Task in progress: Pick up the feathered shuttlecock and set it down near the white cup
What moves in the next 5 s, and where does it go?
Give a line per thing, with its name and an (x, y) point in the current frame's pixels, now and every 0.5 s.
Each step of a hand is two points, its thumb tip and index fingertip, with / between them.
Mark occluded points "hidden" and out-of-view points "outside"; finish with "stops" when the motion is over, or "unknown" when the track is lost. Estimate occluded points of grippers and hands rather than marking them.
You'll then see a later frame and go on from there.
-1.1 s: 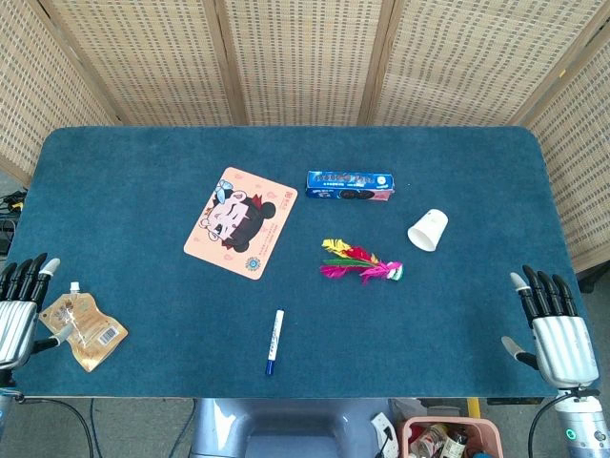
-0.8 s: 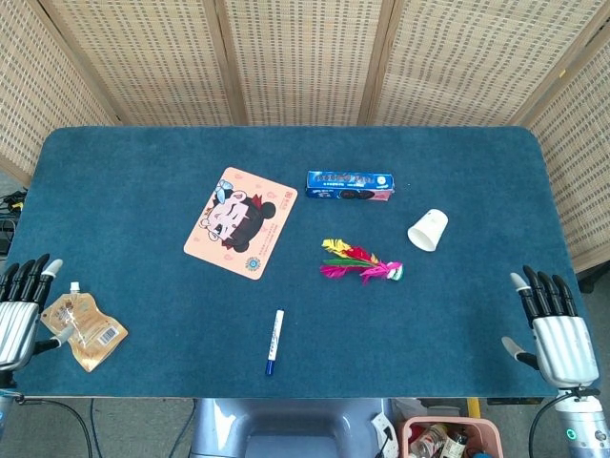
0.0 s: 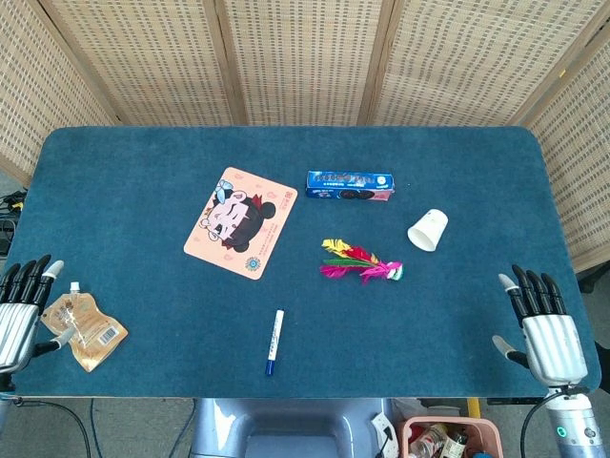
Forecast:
left robot hand: (73, 329)/(62, 262) (69, 326)/(54, 259) (66, 324)/(50, 257) (65, 323)/(49, 257) (66, 323)/(50, 256) (68, 324)/(52, 256) (72, 326)/(58, 258) (75, 328)/(63, 260) stops
right robot hand: (495, 338)/(501, 276) (438, 303)/(434, 263) (371, 287)/(362, 257) (358, 276)/(351, 249) (355, 275)/(350, 247) (349, 274)/(345, 247) (344, 271)/(340, 245) (343, 271)/(340, 246) (346, 270)/(343, 248) stops

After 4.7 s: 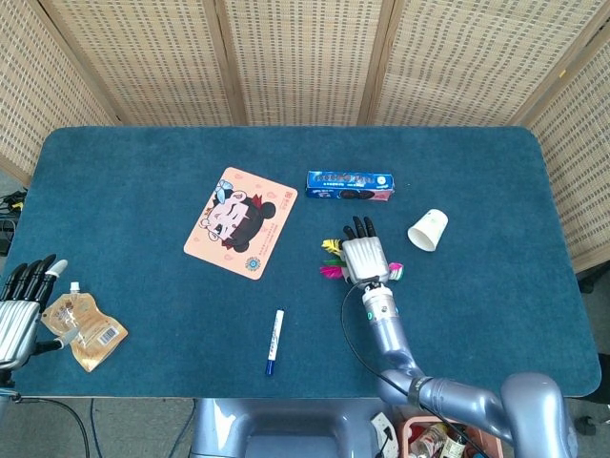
colorful feathered shuttlecock: (360, 263) (359, 263) (345, 251) (365, 231) (396, 221) (407, 229) (414, 235) (418, 239) (427, 243) (431, 248) (431, 251)
right robot hand: (345, 267)/(342, 248) (343, 265)/(341, 248) (337, 254)/(336, 237) (366, 236)/(366, 223) (399, 228)/(405, 217) (413, 235)/(419, 224) (420, 239)/(427, 230) (426, 243)/(435, 230) (433, 245)/(449, 218) (440, 258)/(468, 212) (462, 279)/(494, 223)

